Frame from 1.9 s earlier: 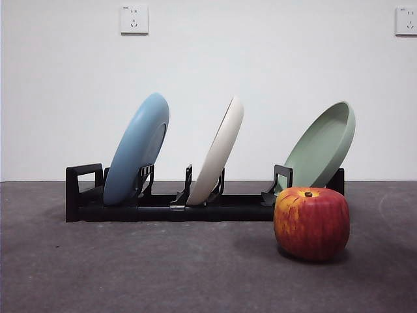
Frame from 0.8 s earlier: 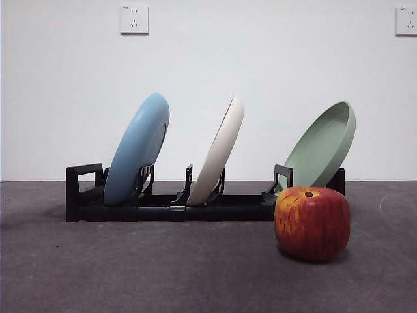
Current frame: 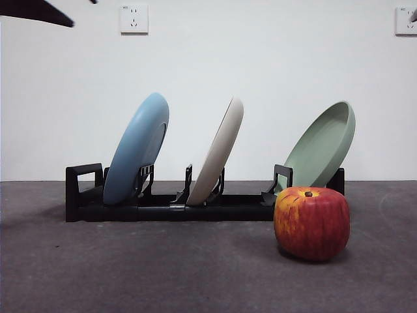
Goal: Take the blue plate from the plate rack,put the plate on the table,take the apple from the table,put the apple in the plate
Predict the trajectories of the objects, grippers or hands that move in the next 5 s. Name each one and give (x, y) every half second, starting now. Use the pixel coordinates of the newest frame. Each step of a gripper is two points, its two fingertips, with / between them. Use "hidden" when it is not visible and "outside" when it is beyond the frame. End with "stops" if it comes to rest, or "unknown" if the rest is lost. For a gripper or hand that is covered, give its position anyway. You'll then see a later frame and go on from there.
blue plate: (136, 149) (136, 149) (133, 146) (104, 55) (84, 24) (112, 161) (149, 246) (150, 250) stops
red apple: (311, 224) (311, 224) (311, 224) (311, 224) (311, 224) (311, 224) (311, 224) (311, 224) (311, 224) (338, 226) (336, 229)
left gripper: (73, 25)/(96, 2) (133, 78)/(157, 65) (150, 106)/(164, 107) outside outside (152, 133)/(168, 146) (204, 251)/(234, 278) outside outside outside outside
right gripper: (409, 19)/(412, 22) outside outside outside outside outside outside (324, 7)/(377, 44) (280, 189)/(338, 190) (300, 203)/(322, 204) (297, 192)/(331, 195)

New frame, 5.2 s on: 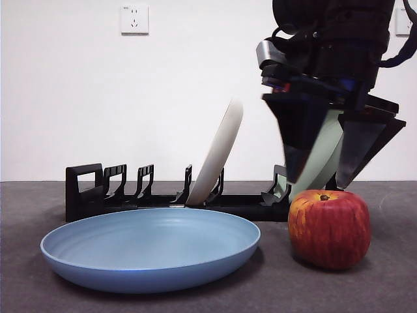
blue plate: (150, 250) (150, 250) (134, 251) stops
red apple: (329, 230) (329, 230) (275, 206) (189, 175) (165, 209) (166, 219) (162, 219) stops
right gripper: (291, 183)/(340, 187) (286, 211)/(359, 206) (250, 199)/(308, 195) (165, 168)/(224, 166) (136, 206)/(202, 200) (144, 171)/(214, 173) (217, 27)/(262, 46) outside (315, 31)/(320, 37) stops

